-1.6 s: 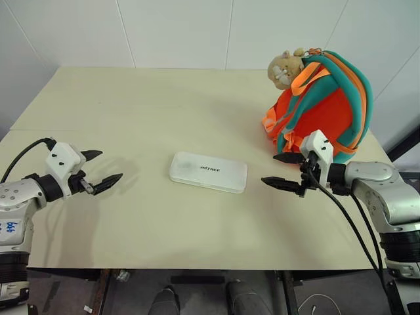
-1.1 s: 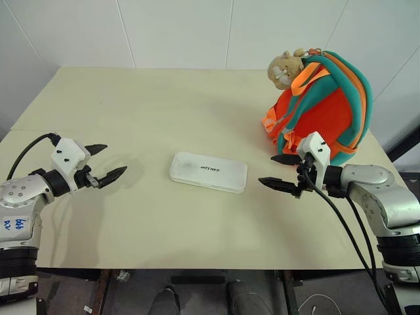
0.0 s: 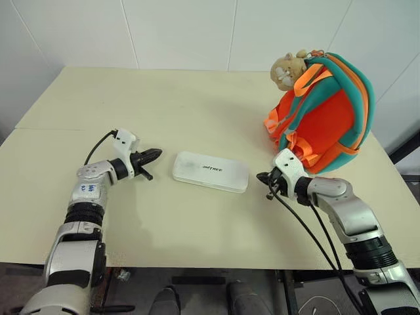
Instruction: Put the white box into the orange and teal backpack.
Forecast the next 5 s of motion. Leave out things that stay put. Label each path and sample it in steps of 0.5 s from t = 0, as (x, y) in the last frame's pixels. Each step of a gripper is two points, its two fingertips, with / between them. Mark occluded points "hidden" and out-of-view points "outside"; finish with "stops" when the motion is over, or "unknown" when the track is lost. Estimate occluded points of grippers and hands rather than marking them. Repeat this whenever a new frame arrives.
white box: (211, 172) (212, 173) (212, 175) (212, 182) (214, 192) (213, 203) (218, 206) (214, 208) stops
left gripper: (162, 150)/(162, 152) (172, 152)/(172, 154) (179, 156)/(179, 158) (175, 167)/(175, 169) (174, 179)/(174, 180) (175, 186)/(175, 188) (176, 192)/(176, 194) (165, 164)/(165, 165) (158, 163)/(160, 163) (154, 166)/(159, 164) (151, 174)/(159, 168)
right gripper: (257, 175)/(256, 177) (253, 178)/(253, 180) (251, 181)/(250, 183) (251, 183)/(251, 184) (254, 192)/(254, 194) (256, 202)/(256, 203) (259, 200)/(259, 202) (260, 200)/(260, 201) (268, 194)/(263, 203) (273, 189)/(264, 208) (273, 186)/(262, 207)

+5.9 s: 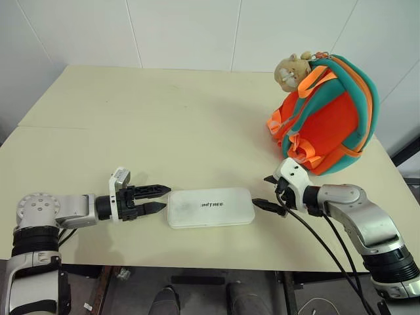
white box: (211, 208) (209, 208) (207, 209) (211, 205) (213, 205) (213, 200) (206, 185) (194, 191) (187, 173) (184, 171) (181, 169)
left gripper: (167, 205)/(172, 190) (171, 207)/(178, 191) (171, 209)/(178, 198) (179, 204)/(188, 190) (182, 201)/(189, 197) (184, 195)/(191, 192) (177, 177)/(182, 176) (162, 189)/(167, 195) (157, 164)/(162, 167) (155, 158)/(160, 163) (153, 152)/(159, 158)
right gripper: (263, 179)/(251, 200) (262, 179)/(250, 199) (262, 179)/(249, 199) (263, 178)/(251, 199) (264, 178)/(252, 199) (266, 174)/(254, 194) (276, 159)/(258, 175) (285, 148)/(262, 161) (295, 137)/(270, 147) (299, 135)/(274, 143) (304, 132)/(278, 140)

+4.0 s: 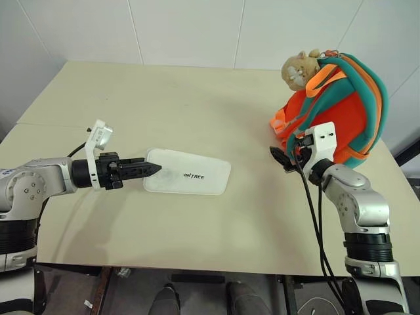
white box: (187, 173) (184, 171) (181, 169) (180, 168) (181, 172) (182, 171) (180, 167) (177, 159) (166, 139) (140, 117) (137, 105)
orange and teal backpack: (334, 114) (333, 114) (332, 114) (332, 114) (331, 113) (326, 111) (321, 110) (315, 110) (306, 110) (280, 123) (249, 142)
plush hamster zipper charm: (300, 72) (298, 71) (297, 71) (298, 71) (296, 71) (291, 69) (285, 68) (276, 65) (261, 71) (225, 95) (199, 131)
left gripper: (157, 164)/(162, 167) (155, 158)/(160, 163) (153, 152)/(159, 158) (152, 152)/(157, 159) (151, 164)/(155, 172) (152, 168)/(156, 177) (151, 165)/(156, 173) (149, 158)/(153, 166) (138, 142)/(144, 148) (110, 123)/(117, 129) (102, 117)/(109, 121)
right gripper: (295, 137)/(270, 147) (299, 135)/(274, 143) (304, 132)/(278, 140) (310, 129)/(283, 136) (310, 128)/(285, 133) (300, 115)/(279, 120) (290, 100)/(270, 104) (282, 98)/(263, 100) (261, 107)/(251, 106) (231, 129)/(226, 130) (220, 165)/(219, 172)

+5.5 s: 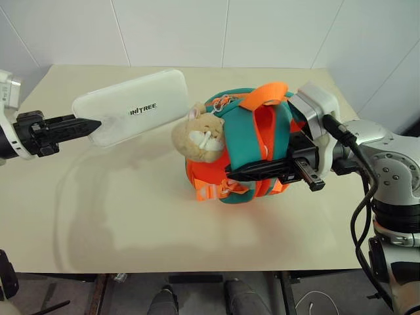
white box: (131, 108) (131, 102) (121, 89) (136, 104) (152, 122) (177, 129) (203, 145) hidden hidden hidden hidden
orange and teal backpack: (247, 144) (248, 144) (251, 142) (253, 145) (254, 146) (256, 149) (255, 151) (254, 149) (257, 149) stops
plush hamster zipper charm: (199, 136) (204, 135) (211, 133) (212, 134) (213, 135) (213, 139) (209, 142) (203, 138) (204, 133) (199, 129) (203, 133)
left gripper: (94, 119)/(102, 123) (88, 114)/(96, 119) (73, 105)/(83, 109) (85, 114)/(95, 122) (106, 121)/(113, 132) (135, 120)/(139, 132) (175, 132)/(176, 145) (206, 133)/(203, 147) (218, 135)/(209, 155) (210, 129)/(203, 154) (176, 119)/(184, 144)
right gripper: (225, 169)/(226, 176) (232, 169)/(233, 175) (240, 165)/(240, 171) (240, 169)/(241, 174) (241, 174)/(242, 179) (243, 184)/(244, 190) (240, 184)/(241, 190) (235, 183)/(236, 189) (233, 180)/(234, 187) (230, 179)/(232, 186) (229, 178)/(230, 184)

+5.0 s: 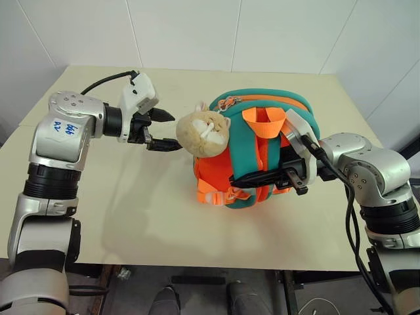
orange and teal backpack: (257, 147) (255, 145) (257, 146) (256, 146) (256, 146) (257, 144) (251, 143) (248, 146) (249, 145) (255, 145) (261, 149)
plush hamster zipper charm: (203, 133) (201, 129) (203, 128) (202, 130) (202, 131) (208, 122) (175, 114) (160, 144) (169, 163) (173, 159) (184, 159)
left gripper: (176, 119)/(184, 144) (198, 130)/(198, 133) (216, 134)/(216, 136) (194, 121)/(199, 134) (174, 115)/(186, 143) (198, 114)/(207, 129) (165, 109)/(171, 117) (154, 139)/(156, 147) (165, 159)/(167, 167) (145, 154)/(153, 168) (119, 155)/(135, 175)
right gripper: (229, 178)/(230, 184) (227, 174)/(228, 180) (227, 173)/(227, 180) (225, 174)/(226, 180) (225, 175)/(226, 181) (226, 172)/(226, 178) (224, 165)/(225, 171) (222, 171)/(222, 178) (231, 172)/(227, 184) (270, 166)/(264, 190) (307, 159)/(306, 192)

